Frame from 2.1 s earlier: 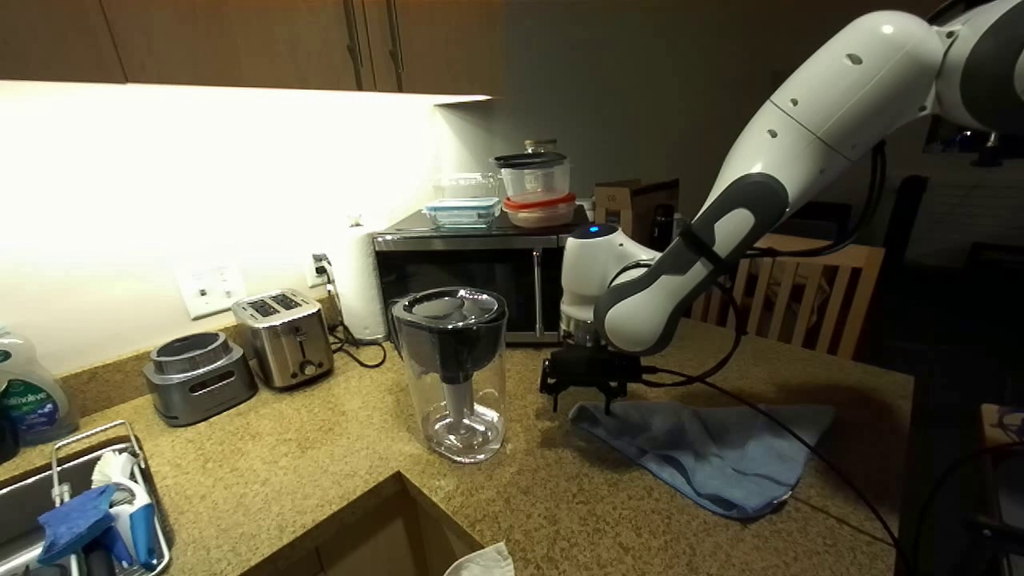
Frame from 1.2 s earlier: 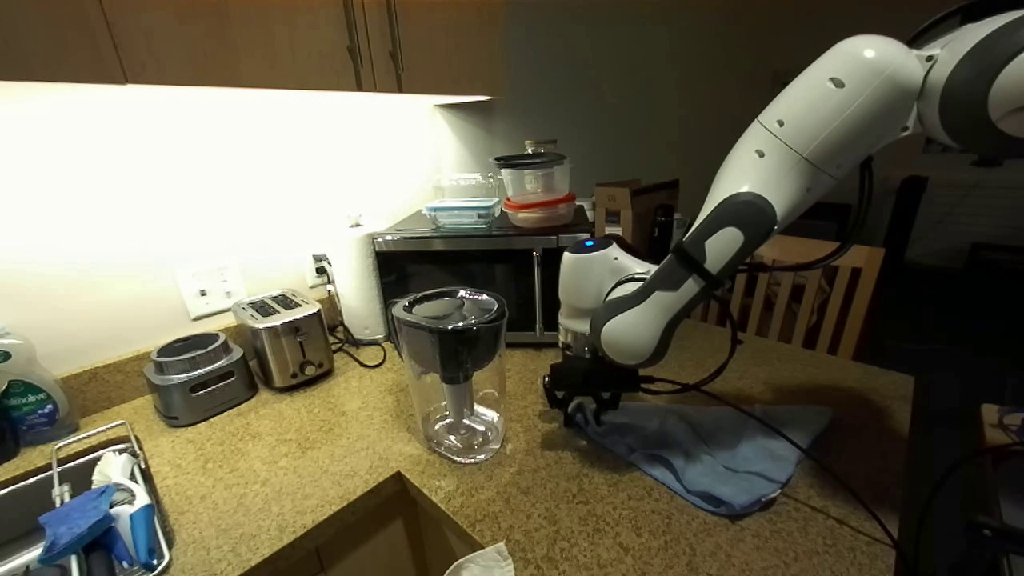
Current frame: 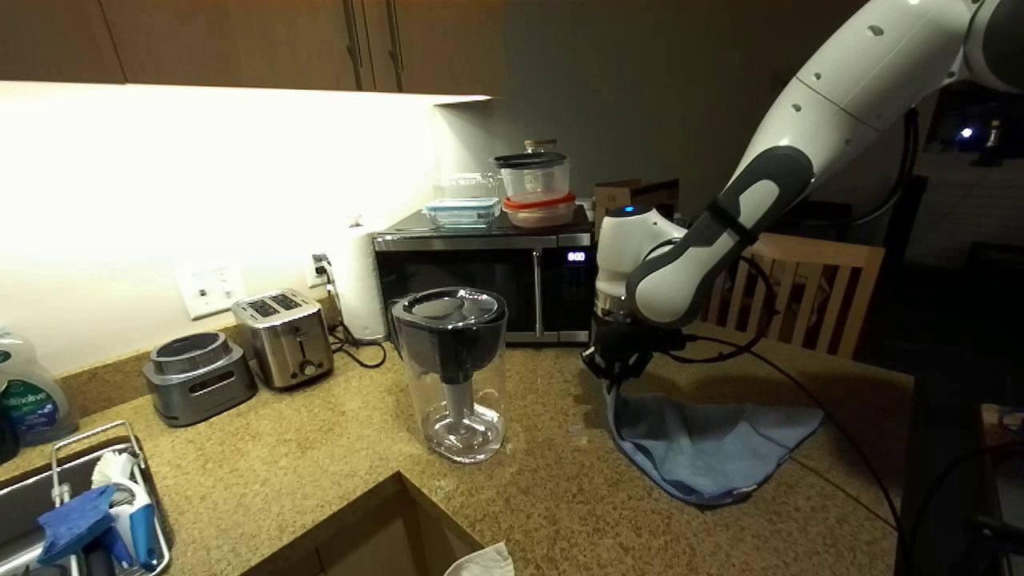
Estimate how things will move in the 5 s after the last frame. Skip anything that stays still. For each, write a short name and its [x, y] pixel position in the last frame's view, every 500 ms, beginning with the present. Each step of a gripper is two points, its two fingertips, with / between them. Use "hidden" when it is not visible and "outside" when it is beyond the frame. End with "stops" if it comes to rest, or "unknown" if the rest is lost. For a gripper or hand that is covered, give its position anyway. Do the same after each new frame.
blue cloth: [709, 445] [716, 443] [722, 443] [728, 442] [733, 440] [739, 440] [742, 441] stops
gripper: [615, 393]/[611, 393] [644, 379]/[640, 379] [684, 388]/[680, 388] [716, 392]/[713, 393] [740, 392]/[736, 393] [767, 390]/[763, 391] [779, 391]/[776, 392] [798, 393]/[793, 395] [816, 390]/[790, 400] [805, 376]/[763, 391] [762, 382]/[733, 403]

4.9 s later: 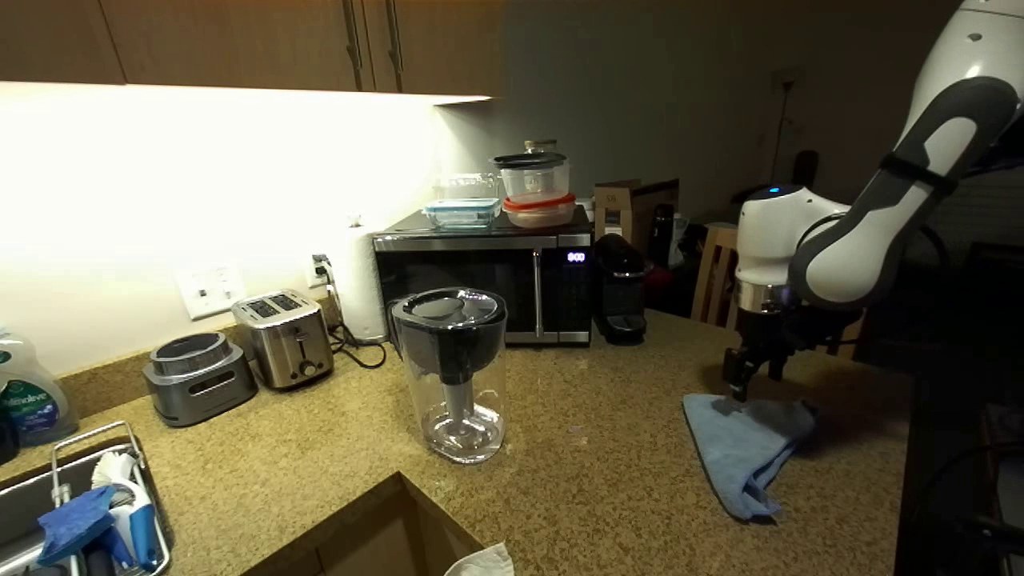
gripper: [774, 380]/[741, 399] [736, 377]/[719, 401] [733, 373]/[721, 397] [740, 365]/[726, 387] [747, 369]/[733, 392] [781, 388]/[773, 415] [792, 408]/[794, 442] [779, 421]/[809, 459] [777, 415]/[790, 451] [763, 403]/[748, 431] [776, 419]/[751, 446]

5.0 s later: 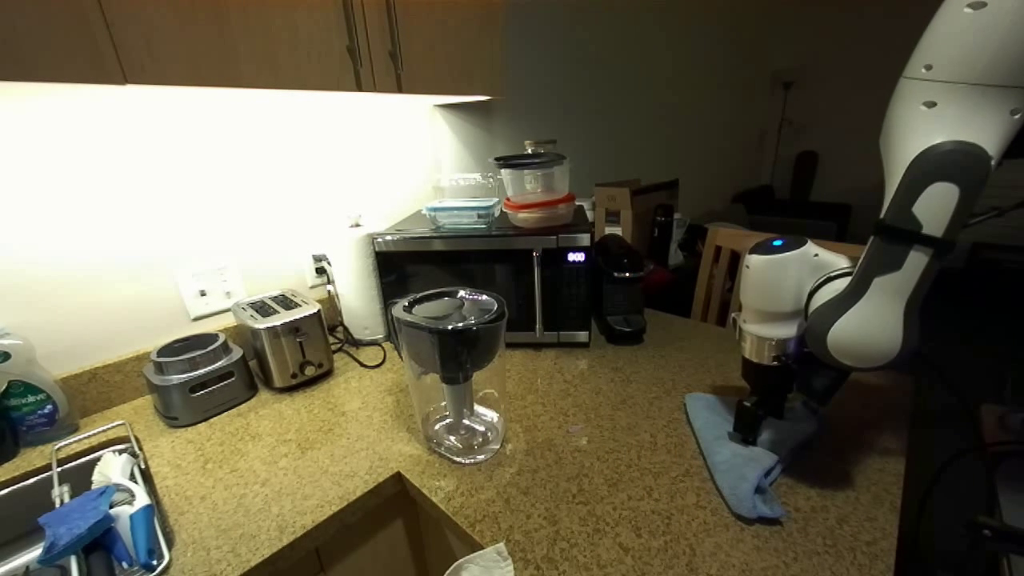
blue cloth: [749, 445] [733, 443] [685, 438] [665, 434] [646, 429] stops
gripper: [776, 419]/[751, 446] [760, 425]/[733, 450] [708, 417]/[682, 441] [667, 405]/[642, 428] [674, 397]/[652, 422] [698, 379]/[676, 403] [732, 404]/[699, 428] [748, 428]/[699, 443] [746, 455]/[683, 457] [727, 477]/[662, 472] [710, 463]/[646, 456]

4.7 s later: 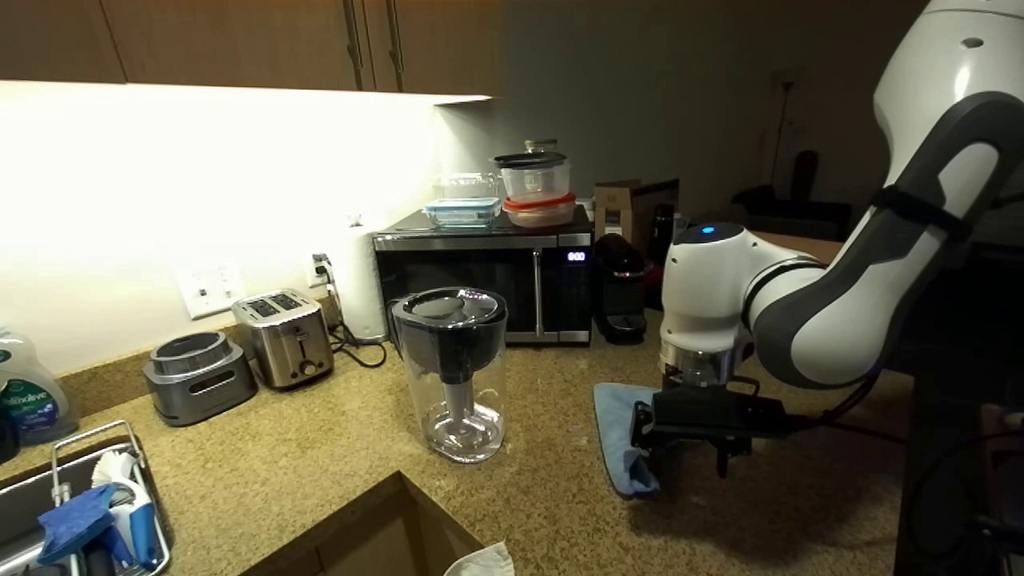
gripper: [718, 473]/[654, 467] [706, 460]/[641, 453] [706, 461]/[641, 454] [693, 481]/[629, 475] [647, 492]/[585, 481] [632, 478]/[574, 466] [647, 484]/[588, 478] [643, 486]/[585, 480] [641, 488]/[584, 482] [629, 488]/[588, 483] [612, 490]/[599, 489]

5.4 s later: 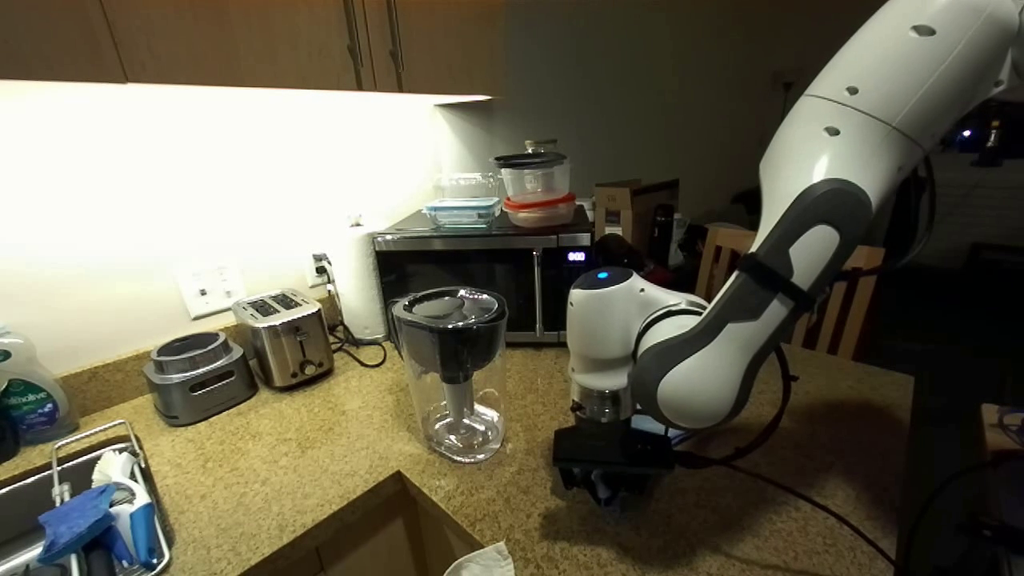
blue cloth: [635, 440] [633, 443] [632, 443] [633, 438] [638, 433] [644, 426] [649, 417] [654, 413] [656, 412] stops
gripper: [607, 504]/[600, 503] [600, 517]/[593, 516] [600, 498]/[593, 497] [600, 468]/[593, 467] [611, 450]/[604, 449] [629, 434]/[623, 433] [632, 414]/[626, 413] [635, 401]/[629, 400] [651, 402]/[645, 400] [663, 390]/[657, 388] [675, 392]/[670, 390]

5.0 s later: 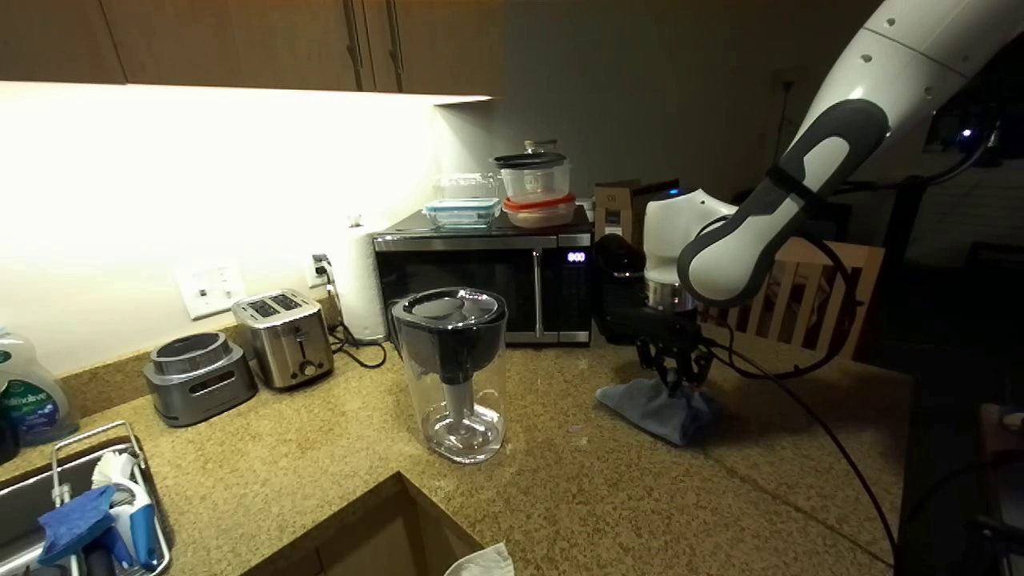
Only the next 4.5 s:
gripper: [675, 392]/[670, 390] [692, 399]/[687, 397] [700, 406]/[682, 399] [705, 403]/[668, 387] [686, 398]/[644, 380] [671, 392]/[628, 373] [676, 402]/[630, 384] [686, 412]/[636, 399] [706, 404]/[659, 391] [711, 415]/[663, 403]

